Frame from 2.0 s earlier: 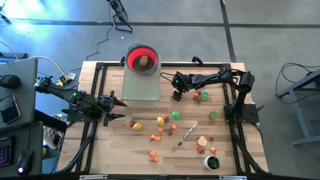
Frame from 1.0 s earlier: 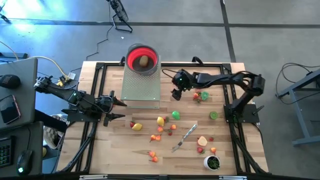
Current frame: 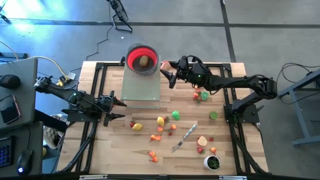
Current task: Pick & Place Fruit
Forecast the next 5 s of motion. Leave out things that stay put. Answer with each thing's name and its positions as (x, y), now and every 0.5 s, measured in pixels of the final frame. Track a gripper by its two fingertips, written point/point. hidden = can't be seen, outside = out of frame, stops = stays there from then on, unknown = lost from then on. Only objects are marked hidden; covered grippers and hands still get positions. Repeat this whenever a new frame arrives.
pink apple half: (166, 66) (164, 70) (162, 73) (154, 66) (150, 59) (147, 59) (143, 62) (139, 66) stops
robot's left gripper: (127, 106)/(125, 115) (127, 95)/(128, 104) (126, 91)/(128, 100) stops
robot's right gripper: (160, 70)/(164, 63) (158, 77)/(162, 69) (157, 78)/(160, 69) (149, 71)/(153, 63) (144, 60)/(149, 53) (145, 60)/(150, 52) (152, 65)/(156, 57) (172, 81)/(174, 76) (181, 93)/(182, 92) (183, 109)/(183, 109) (183, 114)/(183, 113)

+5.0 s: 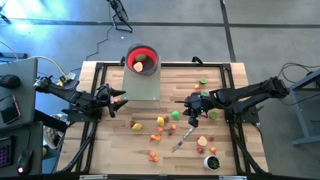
robot's right gripper: (183, 114)/(183, 113) (183, 108)/(183, 108) (205, 112)/(205, 112) (205, 112)/(205, 112) (198, 111)/(198, 110) (198, 111)/(200, 106) (198, 112)/(202, 102) (206, 116)/(211, 108) (212, 117)/(217, 109) stops

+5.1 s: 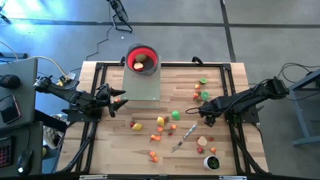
kiwi half: hidden hidden hidden hidden (186, 100) (175, 81) (168, 69) (161, 59) (157, 59) (152, 58) (148, 59)
robot's right gripper: (211, 118)/(215, 111) (210, 118)/(214, 112) (209, 118)/(213, 113) (198, 115)/(202, 109) (182, 103)/(185, 96) (171, 84)/(175, 77) (161, 71)/(165, 65) (154, 62)/(157, 56) (145, 58)/(149, 52) stops

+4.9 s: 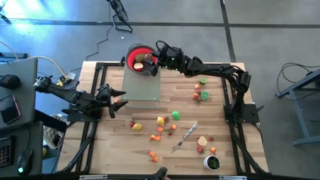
kiwi half: (149, 57) (147, 63) stops
robot's right gripper: (145, 60)/(149, 54) (145, 61)/(150, 54) (147, 65)/(151, 58) (162, 82)/(163, 76) (179, 87)/(179, 86) (182, 85)/(182, 85) (196, 82)/(196, 82) (201, 96)/(201, 96) (197, 102)/(197, 101) (194, 100)/(195, 97) (189, 100)/(191, 94)

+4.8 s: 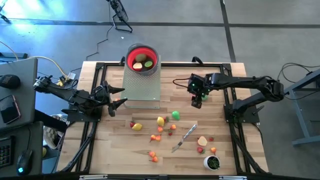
robot's right gripper: (192, 100)/(193, 95) (187, 99)/(189, 93) (193, 103)/(195, 97) (197, 102)/(199, 96) (198, 105)/(199, 99) (196, 105)/(197, 99) (196, 104)/(197, 98) (197, 103)/(197, 99) (197, 101)/(197, 101) (194, 100)/(194, 100) (183, 93)/(183, 93)

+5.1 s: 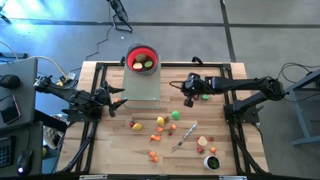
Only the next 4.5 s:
small dark strawberry: hidden (175, 81) (169, 78) (166, 79) (161, 82) (158, 82) (154, 83) stops
robot's left gripper: (125, 90)/(128, 99) (125, 90)/(127, 99) (125, 90)/(128, 100) (126, 89)/(129, 99) (133, 84)/(135, 94) (144, 79)/(144, 88) (153, 80)/(153, 89) (156, 79)/(155, 89) stops
robot's right gripper: (181, 91)/(181, 91) (171, 79)/(171, 79) (167, 75)/(167, 75) (166, 75)/(166, 75) (158, 79)/(158, 79) (157, 79)/(157, 78) (152, 81)/(152, 80) stops

